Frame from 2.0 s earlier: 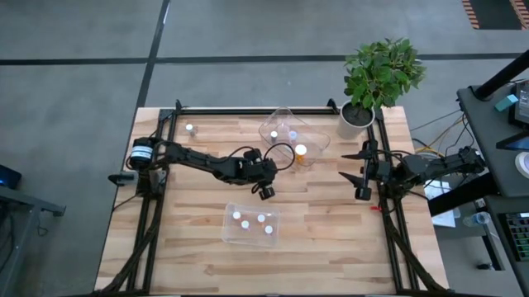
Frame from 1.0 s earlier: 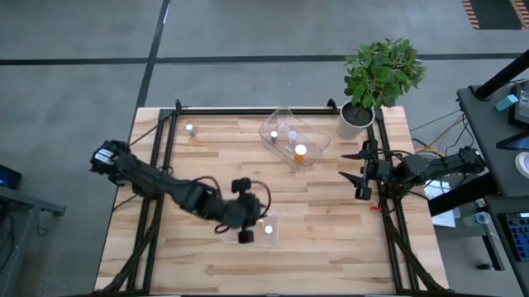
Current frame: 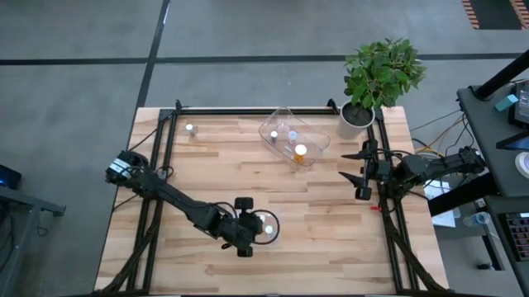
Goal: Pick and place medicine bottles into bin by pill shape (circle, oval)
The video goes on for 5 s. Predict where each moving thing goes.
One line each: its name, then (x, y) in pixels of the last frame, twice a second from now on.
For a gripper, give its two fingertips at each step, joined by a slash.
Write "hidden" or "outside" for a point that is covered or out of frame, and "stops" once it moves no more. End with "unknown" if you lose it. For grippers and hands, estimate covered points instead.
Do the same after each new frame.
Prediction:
robot's left gripper: (263, 225)/(263, 231) (262, 226)/(262, 233) (262, 224)/(262, 234) (263, 223)/(262, 233) (264, 212)/(263, 222) (266, 205)/(266, 215) (265, 179)/(266, 188) (242, 144)/(244, 147) (213, 124)/(216, 125) (197, 117)/(205, 120) (188, 122)/(197, 124)

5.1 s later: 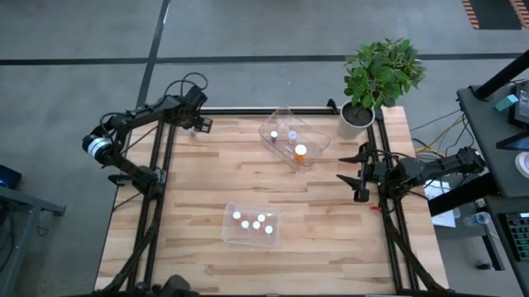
robot's left gripper: (188, 122)/(197, 124) (186, 125)/(194, 128) (188, 125)/(196, 127) (191, 126)/(194, 127) (214, 126)/(216, 127) (259, 134)/(261, 136) (289, 133)/(291, 136) (286, 134)/(288, 136) (286, 138)/(287, 140) (284, 137)/(288, 142) (286, 132)/(290, 138)

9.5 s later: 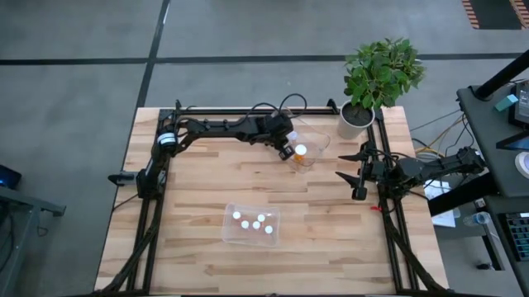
robot's left gripper: (286, 138)/(286, 138) (286, 137)/(286, 137) (293, 143)/(293, 144) (274, 187)/(274, 187) (227, 180)/(227, 181) (211, 177)/(211, 178) (207, 176)/(207, 176) (209, 178)/(209, 178) (212, 180)/(212, 180) stops
robot's right gripper: (333, 173)/(335, 160) (333, 172)/(336, 159) (333, 173)/(336, 159) (333, 173)/(336, 159) (339, 171)/(341, 160) (341, 171)/(342, 165) (339, 172)/(340, 169) (336, 177)/(336, 172) stops

